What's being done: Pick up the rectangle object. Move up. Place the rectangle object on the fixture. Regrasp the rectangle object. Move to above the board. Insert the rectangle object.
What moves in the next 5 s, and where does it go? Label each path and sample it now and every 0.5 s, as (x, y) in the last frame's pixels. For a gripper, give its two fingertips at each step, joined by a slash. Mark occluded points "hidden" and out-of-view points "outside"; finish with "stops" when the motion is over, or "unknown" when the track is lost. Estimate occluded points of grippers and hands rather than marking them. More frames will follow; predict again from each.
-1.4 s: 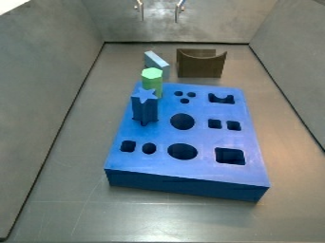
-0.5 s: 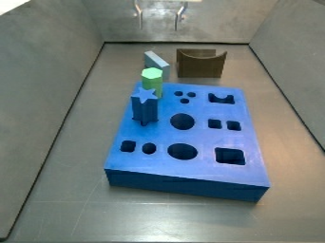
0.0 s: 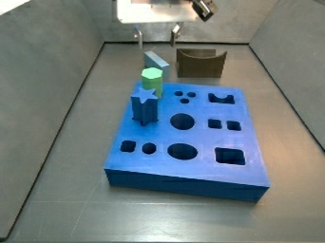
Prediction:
light blue rectangular block: (157, 64) (157, 64) (157, 64) (157, 64) (156, 65) (152, 65) (152, 65) (153, 61) (154, 51) (155, 36) (155, 16)
gripper: (172, 46)/(144, 48) (177, 55)/(148, 58) (171, 58)/(144, 62) (169, 63)/(143, 68) (165, 68)/(138, 73) (157, 70)/(146, 73) (158, 70)/(147, 73) (158, 70)/(147, 73) (159, 56)/(147, 59) (159, 41)/(147, 43) (159, 21)/(146, 24)

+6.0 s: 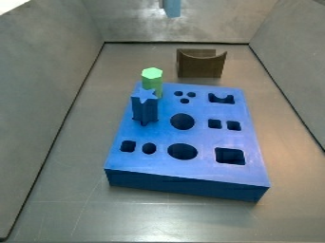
light blue rectangular block: (171, 5) (184, 6) (197, 4) (202, 2) (204, 0) (203, 0) (203, 4) (202, 22) (201, 42) (201, 50) (201, 50)
gripper: (177, 6)/(161, 8) (192, 7)/(175, 8) (204, 7)/(188, 8) (210, 4)/(195, 5) (211, 3)/(196, 3) (211, 3)/(196, 3) (210, 7)/(195, 7) (208, 34)/(194, 34) (207, 54)/(194, 54) (215, 58)/(187, 57) (220, 40)/(190, 40)

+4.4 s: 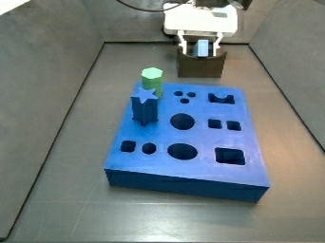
gripper: (213, 58)/(189, 57) (219, 44)/(189, 44) (223, 23)/(191, 22) (230, 6)/(194, 3) (235, 2)/outside (233, 3)/outside (231, 4)/outside (230, 3)/outside (230, 2)/outside outside outside

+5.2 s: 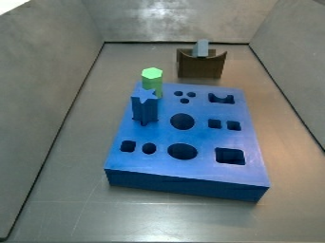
light blue rectangular block: (201, 50) (201, 50) (201, 50) (201, 50) (201, 50) hidden hidden hidden (239, 5) hidden hidden
gripper: outside outside outside (221, 12)/(187, 11) (216, 36)/(185, 36) (214, 53)/(185, 54) (215, 54)/(186, 55) (217, 47)/(204, 48) (238, 22)/(223, 23) outside outside

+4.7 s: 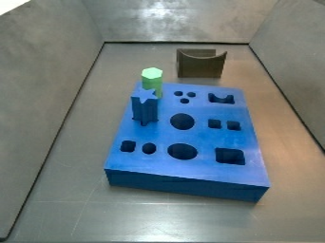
light blue rectangular block: hidden hidden hidden hidden hidden hidden hidden hidden (217, 0) (187, 8) (165, 20)
gripper: outside outside outside outside outside outside outside outside outside (202, 6)/(178, 3) (177, 22)/(151, 19)

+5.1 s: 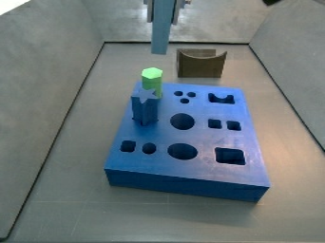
light blue rectangular block: (162, 22) (160, 27) (159, 29) (168, 36) (179, 48) (188, 60) (196, 62) (205, 64) (210, 78) (214, 100) (226, 114)
gripper: (176, 23)/(151, 20) (176, 26)/(149, 23) (175, 27)/(149, 24) (182, 32)/(155, 29) (203, 60)/(176, 56) (200, 69)/(175, 62) (206, 70)/(183, 62) (221, 62)/(198, 53) (217, 75)/(197, 64) (221, 113)/(201, 98) (227, 114)/(209, 99)

